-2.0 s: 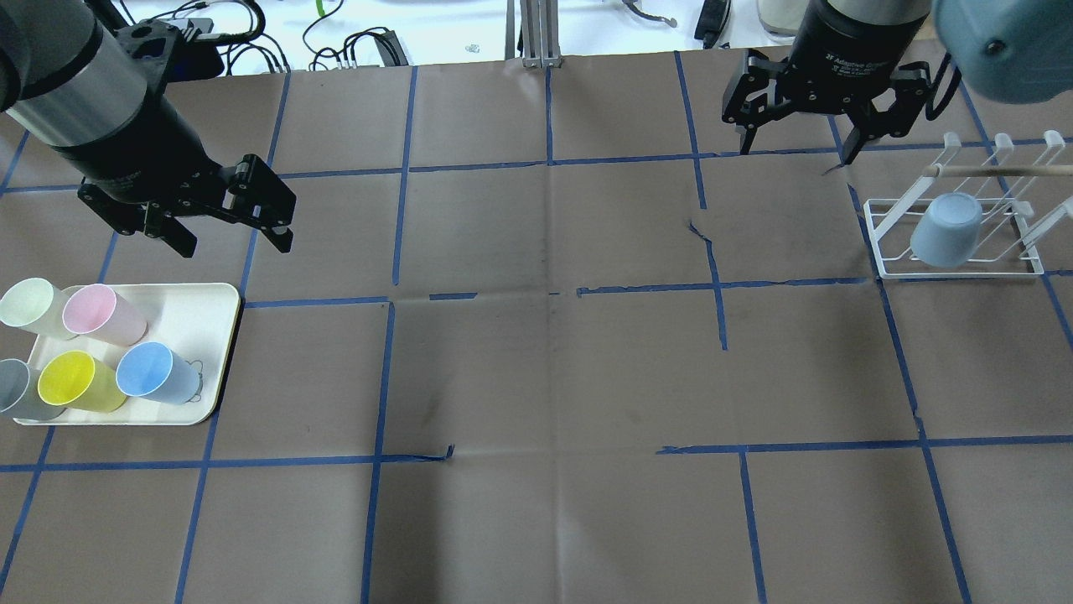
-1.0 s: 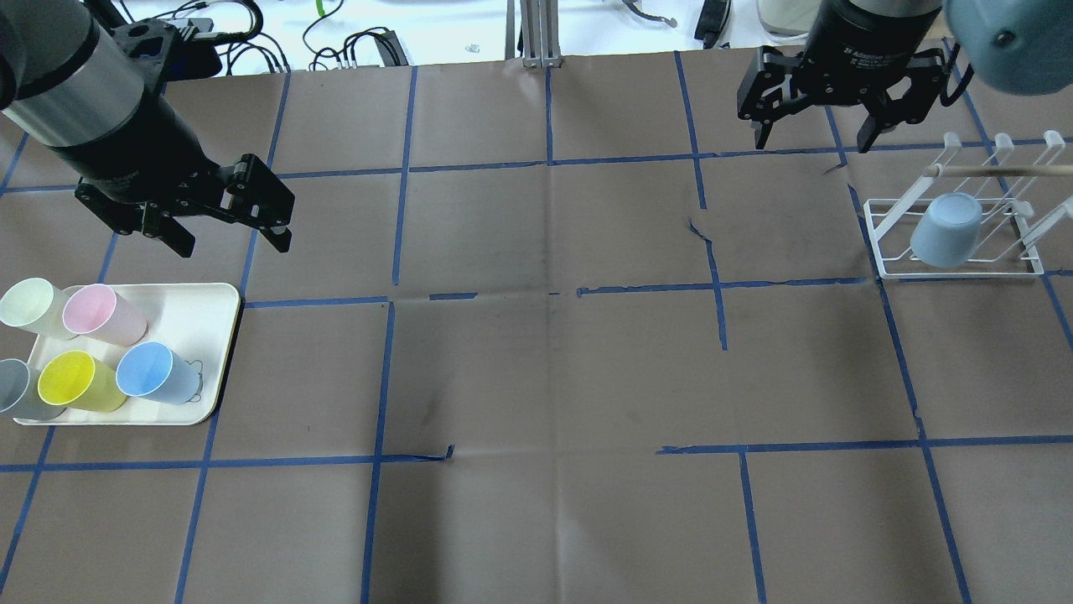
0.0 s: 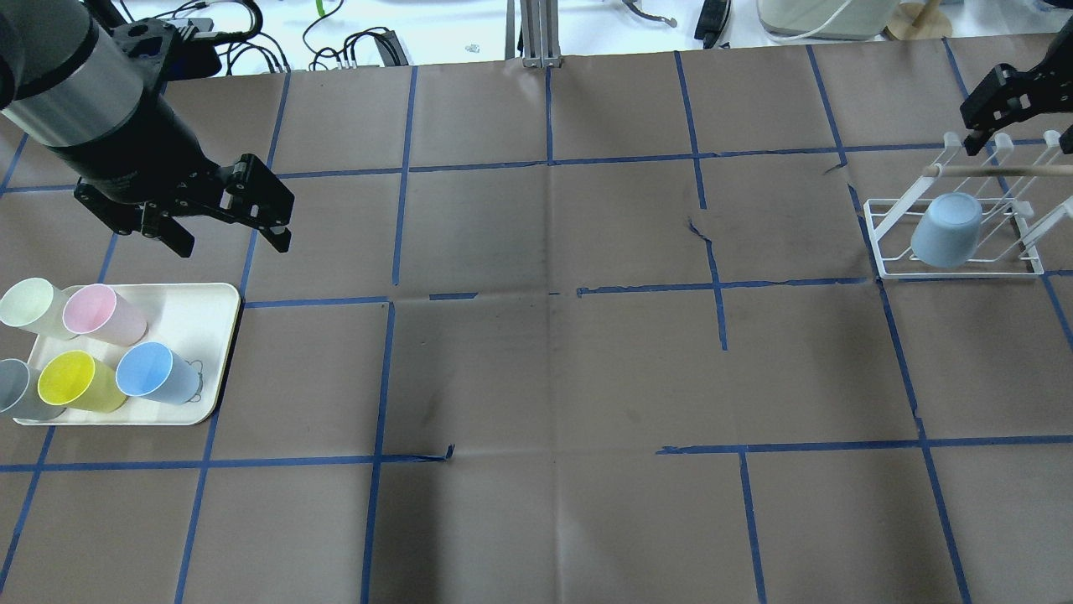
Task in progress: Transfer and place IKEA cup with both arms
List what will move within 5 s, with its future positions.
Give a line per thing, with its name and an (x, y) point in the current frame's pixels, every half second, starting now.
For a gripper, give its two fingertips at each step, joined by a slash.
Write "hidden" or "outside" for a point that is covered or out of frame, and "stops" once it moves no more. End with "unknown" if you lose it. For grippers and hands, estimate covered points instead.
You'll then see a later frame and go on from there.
light blue cup: (946, 230) (944, 232) (942, 233) (942, 233) (937, 230) (940, 228) (962, 203) (979, 186) (932, 211) (803, 197) (722, 194)
robot's left gripper: (198, 250)/(285, 244) (198, 250)/(285, 244) (199, 250)/(286, 244) (199, 250)/(286, 244) (199, 250)/(286, 244) (198, 250)/(286, 244) (198, 250)/(285, 244) (199, 248)/(286, 242) (214, 258)/(287, 237) (287, 260)/(330, 211) (353, 204)/(367, 128)
robot's right gripper: (970, 148)/(1057, 147) (926, 194)/(1001, 193) (905, 226)/(975, 223) (907, 226)/(976, 221) (916, 220)/(970, 215) (921, 216)/(972, 212) (953, 177)/(1008, 171) (976, 168)/(1035, 163) (913, 191)/(964, 198) (789, 169)/(814, 202) (698, 167)/(701, 210)

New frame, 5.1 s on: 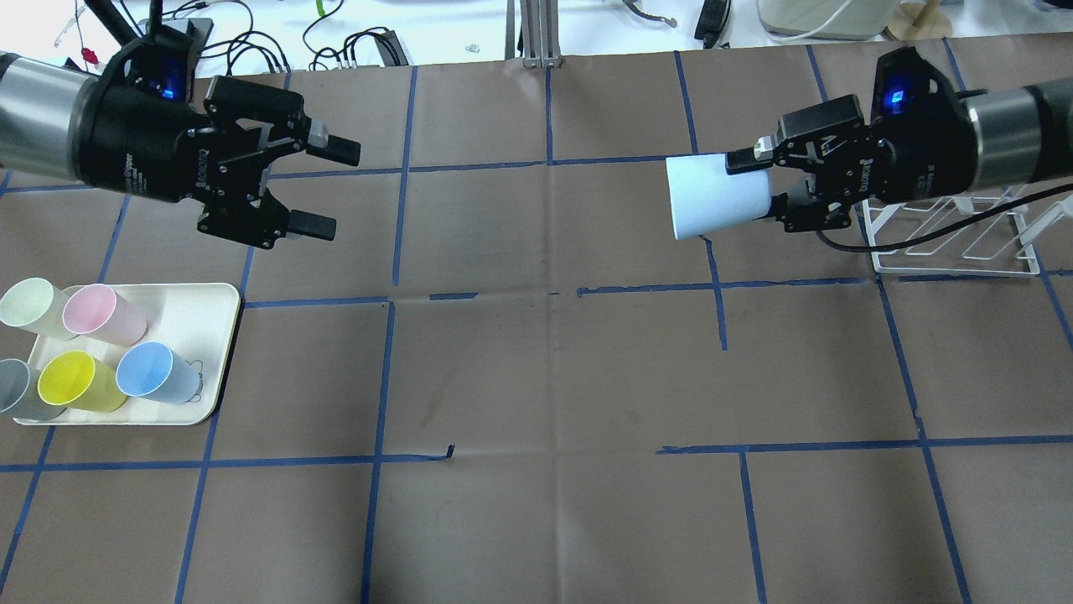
light blue cup: (718, 195) (549, 165) (525, 164) (520, 166) (517, 166) (513, 166) (507, 158) (434, 193) (258, 269) (202, 284) (170, 293)
robot's left gripper: (358, 194)/(369, 115) (395, 152)/(398, 71) (458, 142)/(462, 60) (494, 155)/(504, 89) (499, 159)/(507, 124) (502, 138)/(504, 134) (499, 130)/(500, 127) (414, 185)/(415, 183) (279, 263)/(282, 263) (195, 278)/(198, 278) (198, 288)/(201, 288)
robot's right gripper: (685, 167)/(687, 210) (567, 141)/(566, 189) (537, 142)/(537, 191) (536, 142)/(536, 191) (536, 141)/(536, 190) (546, 129)/(544, 196) (567, 116)/(563, 187) (692, 127)/(693, 193) (744, 131)/(783, 182) (751, 165)/(828, 184) (745, 162)/(838, 167)

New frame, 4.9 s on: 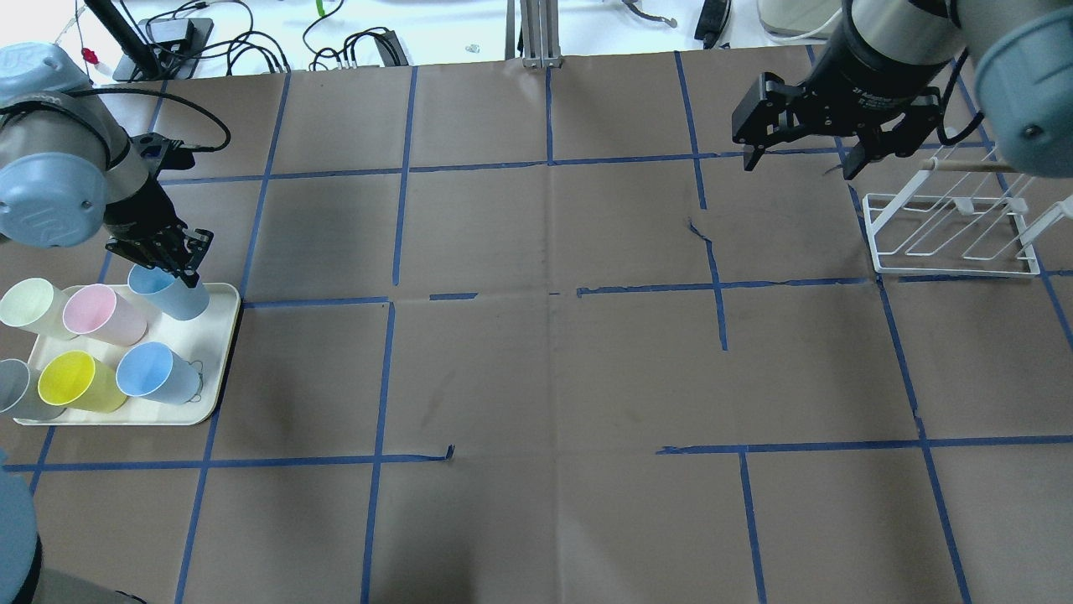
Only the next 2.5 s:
light blue cup: (169, 290) (174, 304) (176, 318) stops
robot's left gripper: (196, 285)/(198, 285) (196, 301)/(198, 301) (189, 310)/(207, 310) (145, 294)/(205, 296) (168, 248)/(241, 245) (227, 193)/(309, 196)
robot's right gripper: (747, 161)/(840, 167) (743, 169)/(836, 174) (745, 181)/(838, 189) (755, 180)/(848, 188) stops

